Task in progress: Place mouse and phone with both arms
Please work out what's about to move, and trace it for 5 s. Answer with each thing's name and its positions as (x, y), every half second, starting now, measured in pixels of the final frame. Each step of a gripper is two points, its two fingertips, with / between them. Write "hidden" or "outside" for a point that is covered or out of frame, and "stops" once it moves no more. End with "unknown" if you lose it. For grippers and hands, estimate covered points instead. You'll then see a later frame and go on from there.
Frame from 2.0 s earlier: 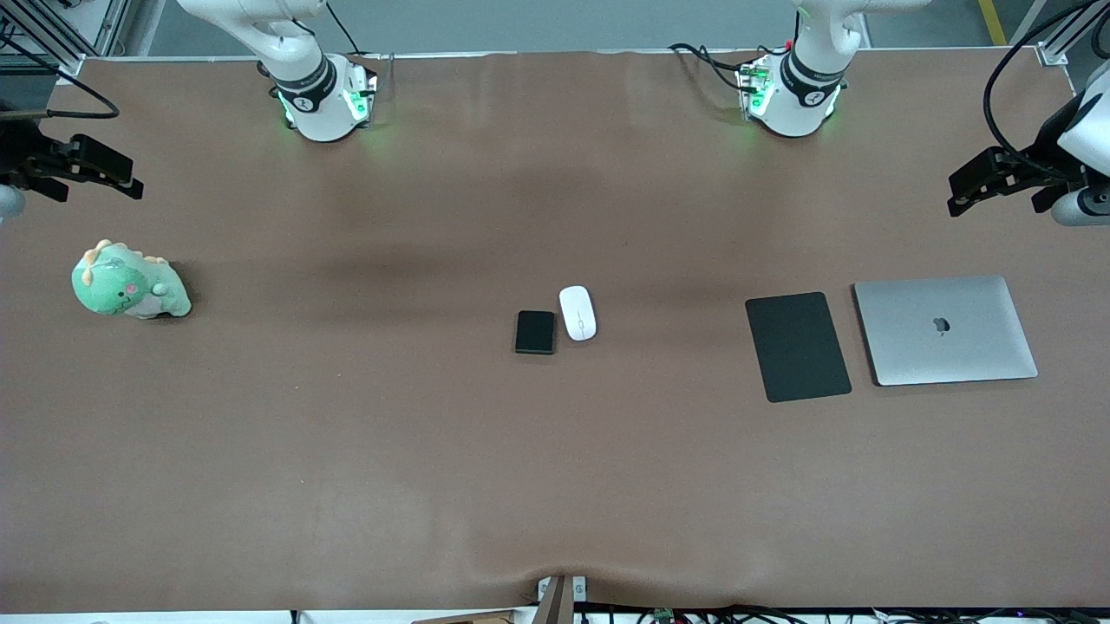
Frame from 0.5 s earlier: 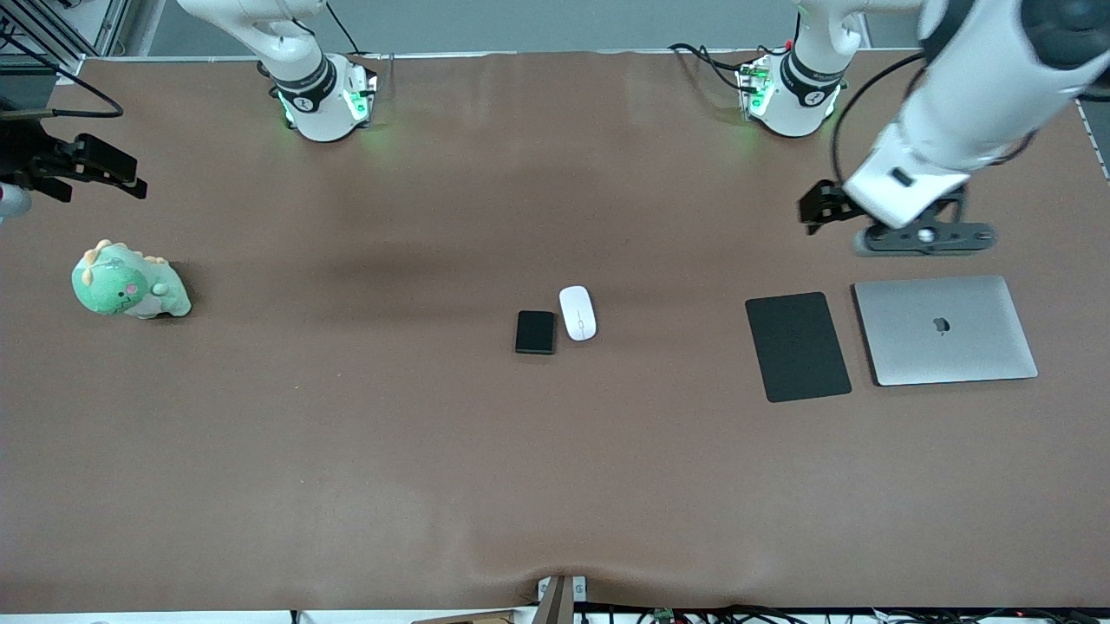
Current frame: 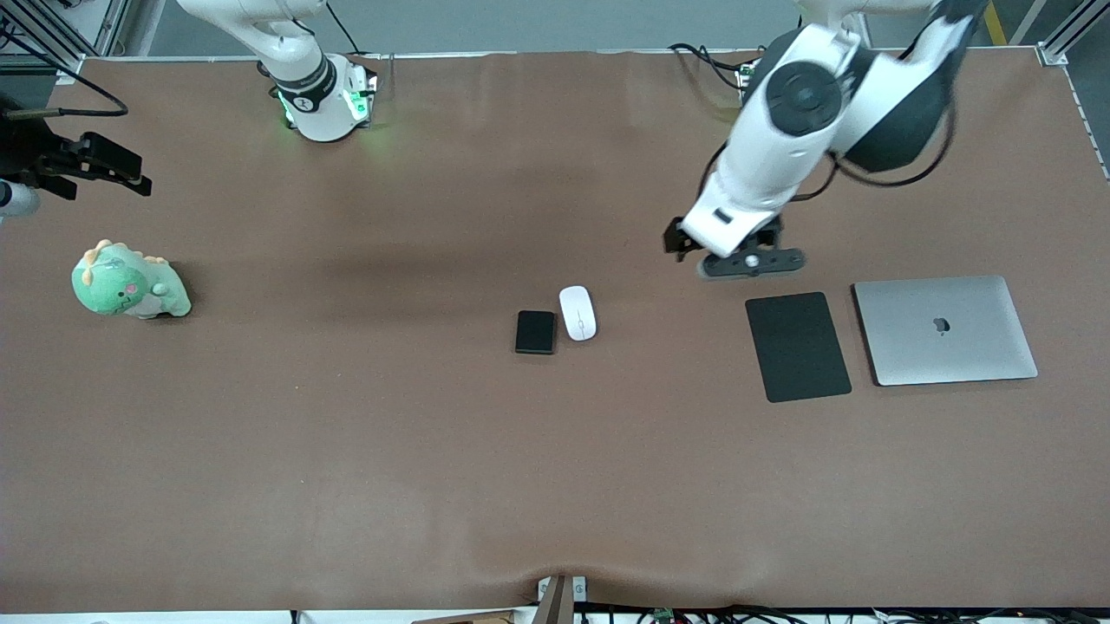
white computer mouse: (578, 312) (578, 312) (578, 312) hidden hidden hidden hidden hidden (791, 343) stops
robot's left gripper: (684, 255)/(742, 251) (604, 286)/(653, 279) (570, 302)/(615, 295) (562, 318)/(604, 311) (559, 323)/(598, 317) (564, 322)/(591, 318) (611, 345)/(642, 342) (719, 358)/(753, 357) (777, 351)/(809, 349) stops
robot's right gripper: (79, 194)/(148, 189) (81, 192)/(150, 188) (86, 197)/(154, 193) (93, 217)/(159, 213) (87, 230)/(154, 226) (87, 233)/(154, 228) (116, 250)/(179, 243) (164, 269)/(224, 260) (249, 277)/(306, 270) (316, 279)/(369, 280) (399, 270)/(451, 276)

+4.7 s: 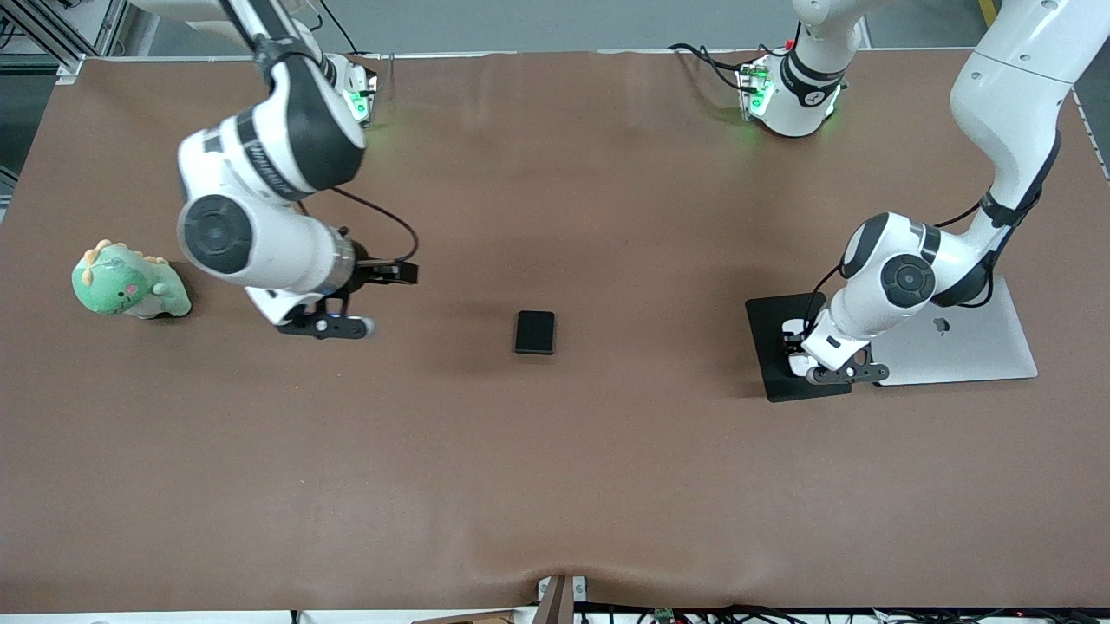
small black phone: (536, 331) (536, 331) (536, 331) (536, 331) (536, 331) (536, 331) (536, 331) (534, 332) (497, 332) (436, 328) (363, 313)
robot's left gripper: (788, 354)/(816, 353) (784, 356)/(816, 354) (811, 368)/(861, 364) (888, 357)/(951, 344) (941, 337)/(1012, 322) (996, 260)/(1075, 249) (1021, 204)/(1102, 192) (995, 200)/(1076, 192) (990, 200)/(1070, 192) stops
robot's right gripper: (355, 274)/(409, 276) (419, 271)/(470, 277) (465, 275)/(514, 282) (486, 296)/(531, 305) (499, 316)/(542, 323) (511, 323)/(554, 328) (516, 330)/(559, 333) (519, 333)/(555, 335) (488, 334)/(526, 339) (415, 318)/(455, 326) (343, 305)/(383, 314)

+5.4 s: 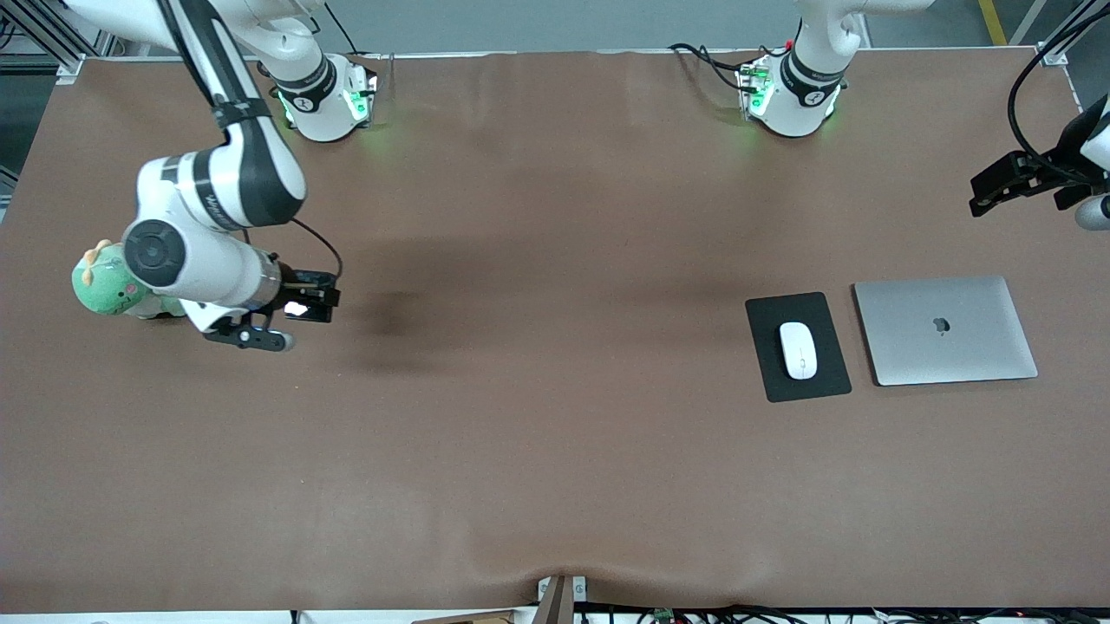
small black phone: (310, 300) (276, 296) (244, 295) (223, 296) (228, 299) (238, 302) stops
robot's right gripper: (293, 293)/(333, 299) (259, 292)/(299, 296) (227, 294)/(264, 295) (203, 295)/(238, 294) (217, 304)/(251, 303) (216, 302)/(256, 300) (201, 301)/(242, 298) (163, 301)/(207, 296) (100, 300)/(154, 290) (79, 276)/(133, 267) (57, 243)/(120, 228)

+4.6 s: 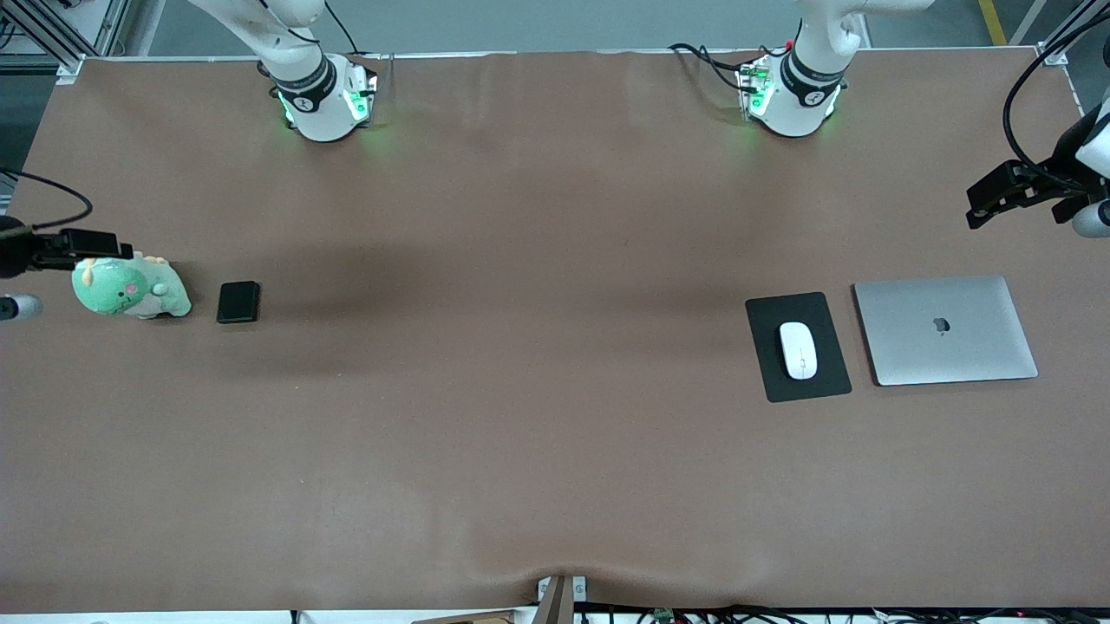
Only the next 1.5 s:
robot's right gripper: (76, 263)/(130, 253) (42, 233)/(108, 218) (49, 208)/(118, 203) (64, 190)/(133, 184)

